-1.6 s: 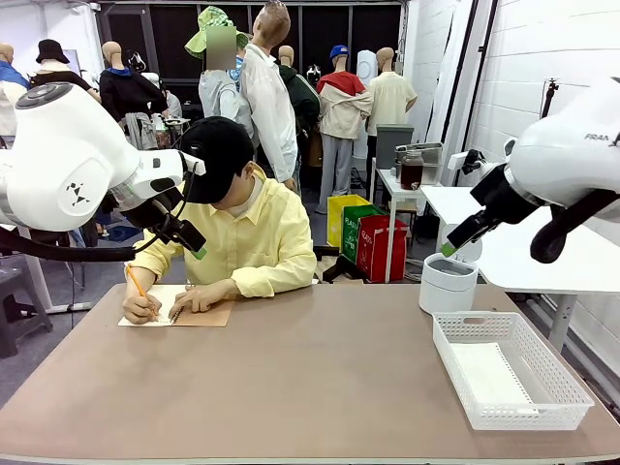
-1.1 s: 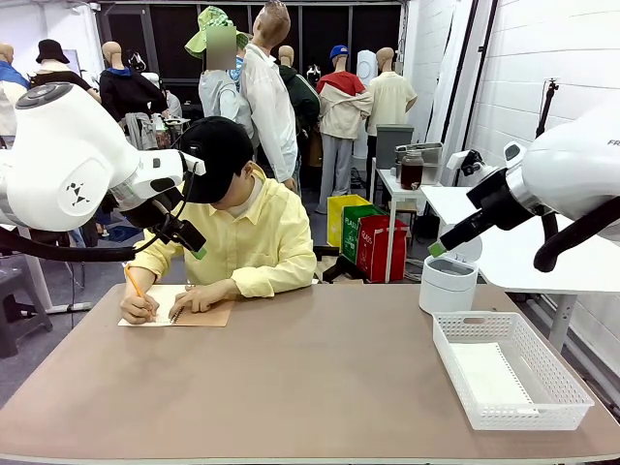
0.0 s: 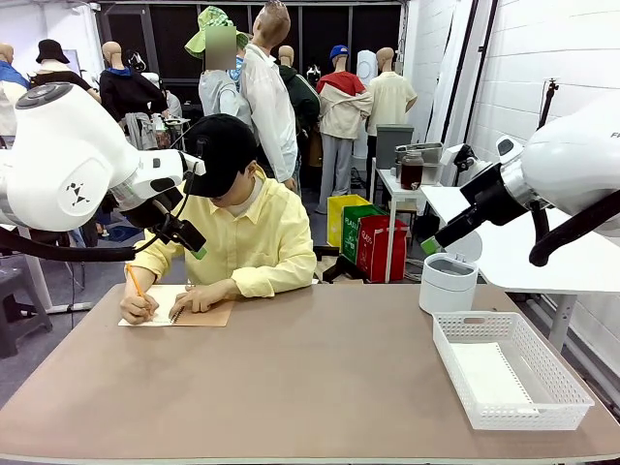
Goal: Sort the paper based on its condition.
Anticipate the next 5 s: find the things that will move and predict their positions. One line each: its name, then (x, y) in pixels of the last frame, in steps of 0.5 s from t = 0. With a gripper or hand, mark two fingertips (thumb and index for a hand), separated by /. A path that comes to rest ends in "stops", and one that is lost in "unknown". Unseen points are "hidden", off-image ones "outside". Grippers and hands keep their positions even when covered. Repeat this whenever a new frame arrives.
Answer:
orange pencil: (139, 291) (132, 292) (127, 293) (124, 293) (122, 293) (122, 292) (119, 291) (118, 291) (119, 290) (123, 289) (138, 288)
hand on the left: (155, 306)/(149, 315) (150, 307)/(146, 315) (146, 307)/(142, 315) (144, 307)/(139, 315) (142, 307)/(137, 315) (141, 307)/(135, 315) (137, 305)/(131, 314) (134, 306)/(128, 314) (132, 305)/(125, 313) (131, 302)/(122, 310) (141, 295)/(131, 303)

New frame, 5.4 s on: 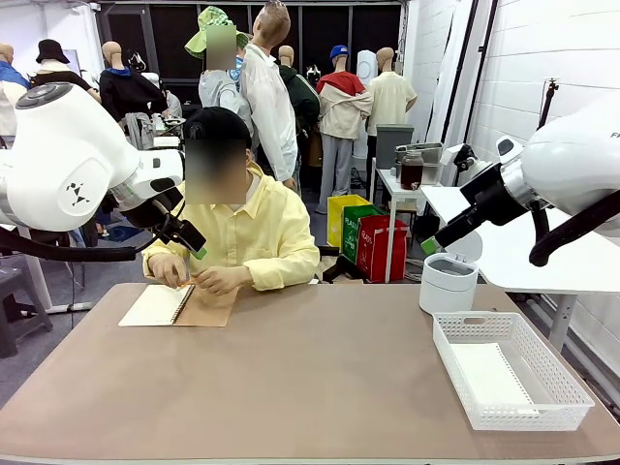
white sheet of paper: (155, 305) (155, 305) (156, 304) (157, 303) (158, 301) (162, 297) (168, 292) (180, 277) (196, 265) (212, 258) (218, 256)
orange pencil: (187, 284) (248, 310) stops
hand on the left: (184, 278)/(175, 286) (167, 312)/(157, 324) (168, 310)/(159, 321) (169, 309)/(161, 318) (170, 307)/(163, 316) (172, 305)/(161, 317) (182, 298)/(171, 309) (213, 278)/(204, 285) (231, 259)/(223, 266) (238, 245)/(232, 252) (225, 248)/(220, 256)
hand on the right: (193, 276)/(196, 284) (245, 302)/(250, 309) (228, 298)/(229, 309) (211, 294)/(209, 309) (194, 290)/(188, 309) (193, 292)/(185, 312) (193, 293)/(185, 313) (194, 294)/(187, 315) (194, 294)/(187, 315) (194, 294)/(187, 315) (215, 279)/(208, 293)

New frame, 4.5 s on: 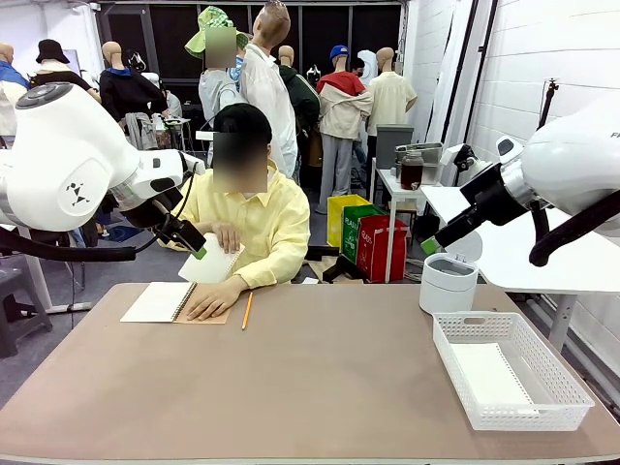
white sheet of paper: (212, 258) (218, 256) (223, 255) (236, 253) (254, 250) (232, 239) (223, 246) (217, 247) (214, 251) (209, 256) (207, 251)
hand on the left: (238, 245)/(232, 252) (225, 248)/(220, 256) (212, 251)/(207, 259) (205, 256)/(201, 263) (203, 263)/(201, 268) (213, 259)/(230, 273) (214, 254)/(228, 263) (212, 245)/(217, 239) (208, 247)/(213, 245) (206, 255)/(213, 267) (200, 255)/(201, 267)
hand on the right: (194, 294)/(187, 315) (215, 279)/(208, 293) (237, 264)/(229, 271) (254, 260)/(246, 265) (268, 264)/(260, 268) (253, 250)/(244, 254) (237, 242)/(229, 250) (222, 237)/(213, 247) (216, 244)/(206, 253) (215, 248)/(204, 264) (215, 242)/(199, 266)

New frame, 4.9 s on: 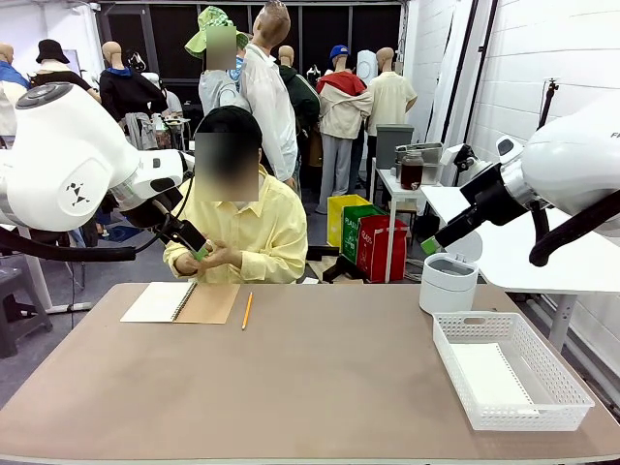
white sheet of paper: (206, 251) (210, 252) (214, 253) (231, 271) (258, 300) (269, 333) (275, 366) stops
hand on the left: (201, 255)/(201, 267) (196, 255)/(197, 266) (192, 255)/(193, 264) (192, 260)/(193, 269) (197, 269)/(194, 277) (201, 268)/(196, 280) (204, 265)/(199, 281) (207, 267)/(200, 282) (200, 271)/(196, 281) stops
hand on the right: (215, 242)/(199, 267) (214, 239)/(202, 259) (213, 237)/(205, 250) (226, 256)/(221, 268) (248, 291)/(244, 302) (256, 328)/(257, 339) (261, 364)/(267, 376) (270, 332)/(295, 338) (288, 279)/(295, 287) (284, 282)/(291, 290) (272, 284)/(281, 291)
robot's right gripper: (445, 235)/(425, 249) (445, 235)/(425, 249) (445, 235)/(425, 249) (445, 235)/(425, 249) (445, 235)/(425, 249) (445, 235)/(425, 249) (445, 235)/(425, 249) (445, 235)/(425, 249) (445, 235)/(425, 249) (439, 234)/(419, 249) (393, 235)/(376, 255)

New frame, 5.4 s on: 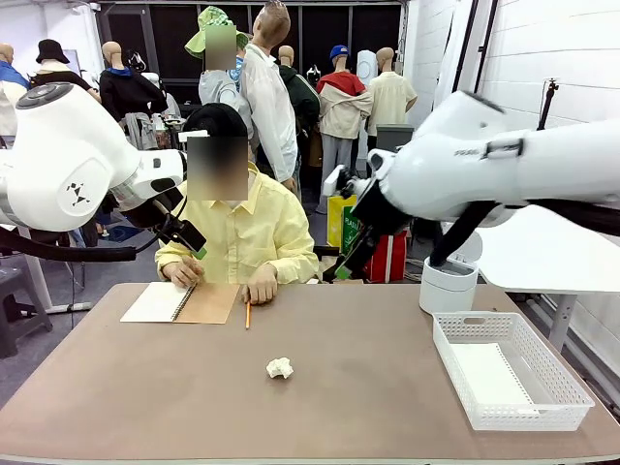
orange pencil: (248, 311) (195, 267) (152, 275) (139, 290) (144, 292) (146, 292) (145, 291) stops
hand on the left: (201, 271)/(197, 282) (196, 266)/(185, 273) (160, 274)/(157, 285) (162, 300)/(158, 309) (165, 303)/(160, 312) (167, 303)/(162, 312) (164, 303)/(159, 312) stops
hand on the right: (244, 299)/(253, 303) (204, 257)/(206, 264) (188, 278)/(183, 293) (185, 288)/(170, 311) stops
robot's right gripper: (353, 251)/(340, 275) (339, 260)/(328, 288) (338, 260)/(327, 288) (308, 290)/(299, 321) (292, 317)/(286, 351) (292, 316)/(287, 349) (291, 322)/(286, 355) (285, 338)/(279, 369) (285, 347)/(280, 377) stops

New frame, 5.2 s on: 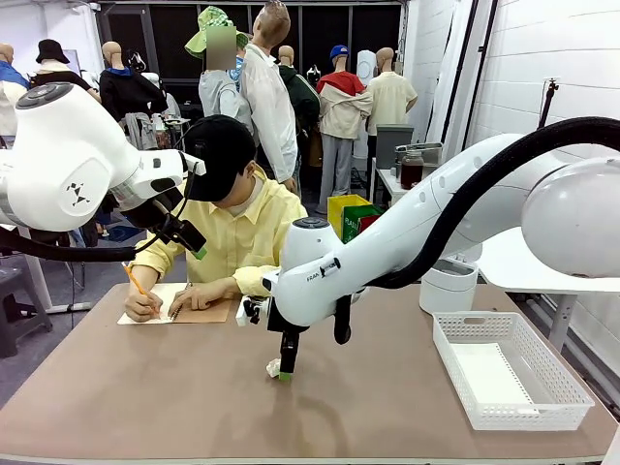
white sheet of paper: (279, 368) (279, 368) (278, 366) (285, 351) (337, 308) (382, 277) (387, 273) (401, 269) (418, 265) (434, 260) (448, 257)
orange pencil: (140, 291) (137, 292) (137, 291) (135, 291) (132, 291) (131, 291) (132, 290) (131, 290) (127, 290) (123, 290) (119, 290)
hand on the left: (160, 304)/(154, 313) (157, 304)/(152, 313) (156, 304)/(151, 313) (154, 305)/(149, 313) (152, 305)/(147, 313) (151, 304)/(146, 313) (151, 304)/(145, 313) (150, 303)/(143, 313) (146, 304)/(140, 313) (143, 304)/(136, 313) (140, 304)/(134, 313)
robot's right gripper: (287, 351)/(283, 380) (284, 358)/(280, 379) (283, 364)/(280, 374) (287, 357)/(284, 364) (354, 302)/(349, 307) (392, 278)/(387, 281) (394, 278)/(388, 282) (419, 270)/(412, 274) (440, 257)/(432, 260) (454, 255)/(446, 258) (460, 257)/(452, 261)

